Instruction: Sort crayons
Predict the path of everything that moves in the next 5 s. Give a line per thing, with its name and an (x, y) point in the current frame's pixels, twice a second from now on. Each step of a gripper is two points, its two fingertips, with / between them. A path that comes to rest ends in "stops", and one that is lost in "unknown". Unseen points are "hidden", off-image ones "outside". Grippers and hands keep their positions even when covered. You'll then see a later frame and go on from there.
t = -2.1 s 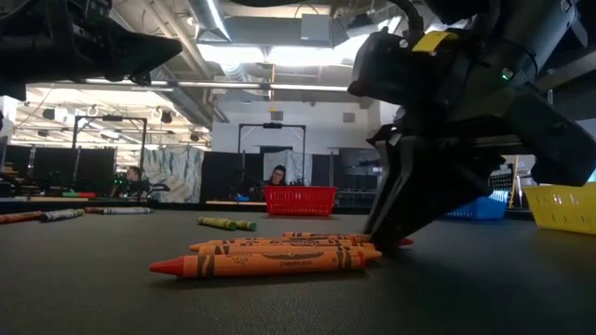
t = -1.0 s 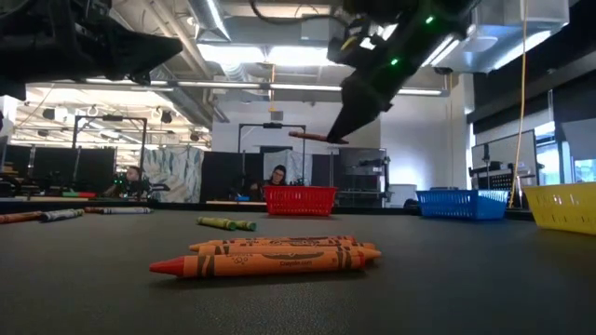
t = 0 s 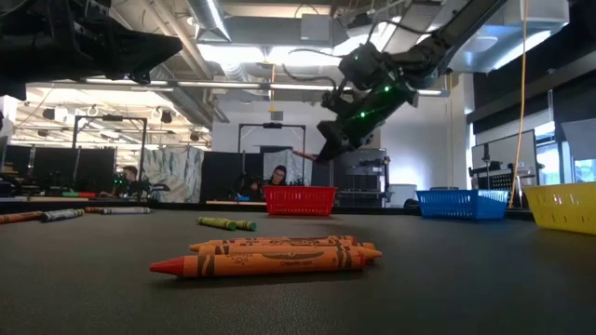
red-orange crayon: (310, 157) (309, 170) (308, 183) hidden hidden hidden hidden hidden hidden hidden hidden
right gripper: (319, 163)/(316, 161) (318, 174)/(314, 172) (317, 184)/(313, 182) (317, 187)/(312, 186) (317, 191)/(311, 189) (317, 188)/(310, 186) (315, 159)/(310, 157) (315, 145)/(310, 142) (320, 170)/(313, 166) (317, 197)/(308, 191) (314, 224)/(303, 217)

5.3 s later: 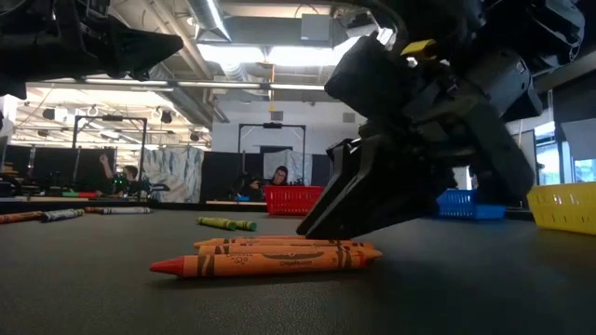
red-orange crayon: (289, 240) (280, 238) (275, 237) (292, 166) (308, 136) (311, 125) (309, 142) hidden hidden hidden hidden
right gripper: (312, 240)/(300, 233) (312, 239)/(304, 233) (312, 238)/(306, 231) (320, 168)/(315, 165) (323, 139)/(319, 136) (321, 127)/(318, 125) (318, 143)/(314, 141) (316, 174)/(313, 172) (316, 193)/(311, 191) (316, 192)/(309, 190) (310, 172)/(304, 169)

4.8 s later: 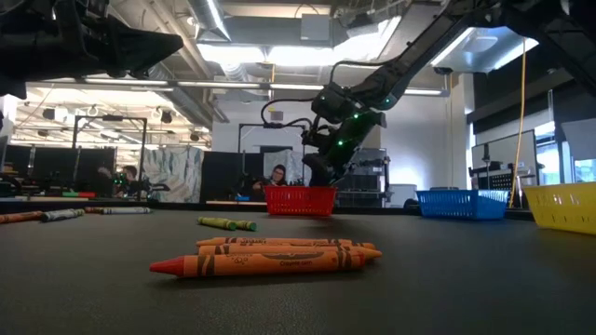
orange crayon: (274, 244) (274, 244) (274, 244) (274, 244) (274, 244) (274, 244) (277, 233) (281, 215) (286, 196) (300, 147) (303, 144)
right gripper: (315, 191)/(308, 189) (303, 143)/(297, 140) (291, 95)/(285, 92) (280, 70)/(274, 66) (272, 136)/(264, 133) (277, 212)/(262, 206) (284, 233)/(268, 226) (291, 217)/(279, 211) (299, 200)/(291, 196) (308, 151)/(302, 148) (307, 147)/(303, 145)

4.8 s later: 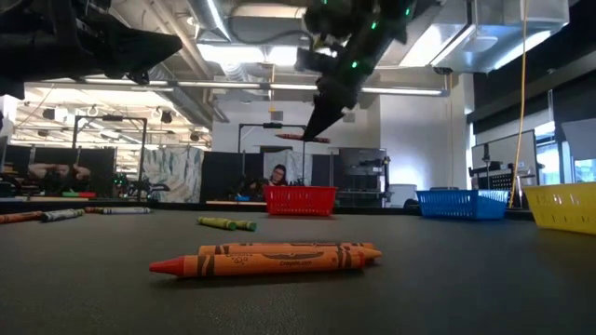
orange crayon: (303, 138) (303, 154) hidden hidden hidden hidden hidden hidden hidden hidden hidden
left gripper: (182, 45)/(178, 39) (183, 47)/(180, 41) (184, 47)/(180, 41) (184, 47)/(180, 42) (184, 47)/(181, 42) (184, 47)/(181, 42) (184, 47)/(181, 42) (184, 48)/(180, 42) (183, 50)/(180, 45) (183, 59)/(179, 53) (184, 60)/(180, 55)
right gripper: (307, 140)/(303, 139) (306, 156)/(303, 154) (308, 167)/(304, 165) (310, 178)/(305, 176) (311, 187)/(305, 185) (307, 160)/(303, 158) (295, 131)/(290, 129) (301, 144)/(294, 139) (294, 185)/(282, 179) (289, 217)/(274, 208) (299, 233)/(287, 225)

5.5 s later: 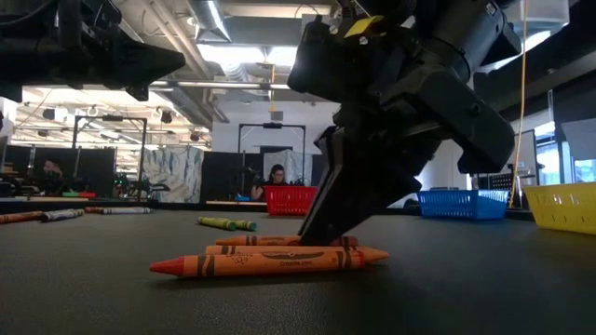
orange crayon: (287, 242) (298, 186) (303, 147) (304, 146) (310, 169) hidden hidden hidden hidden hidden hidden
right gripper: (308, 248)/(301, 241) (315, 190)/(308, 186) (314, 151)/(309, 148) (311, 149)/(307, 147) (315, 172)/(311, 170) (316, 182)/(311, 180) (302, 135)/(295, 130) (278, 127)/(269, 123) (274, 201)/(255, 192) (290, 238)/(266, 227) (303, 251)/(283, 240)

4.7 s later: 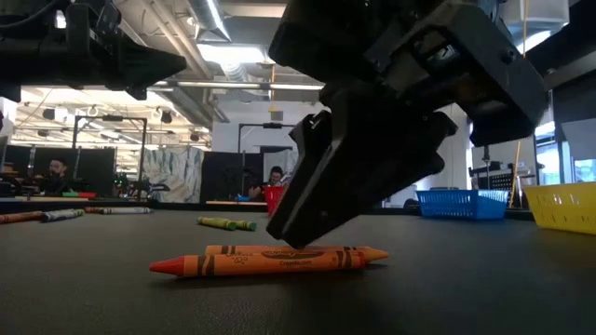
orange crayon: (296, 254) (290, 246) (290, 238) (300, 175) (305, 161) (302, 158) (306, 168) (310, 172) hidden hidden hidden
right gripper: (297, 248)/(273, 235) (306, 253)/(290, 243) (306, 243)/(294, 235) (308, 179)/(301, 175) (307, 163)/(302, 161) (304, 160)/(300, 158) (309, 170)/(305, 168) (311, 171)/(306, 168) (303, 153)/(297, 149) (282, 131)/(275, 126) (273, 129)/(264, 126)

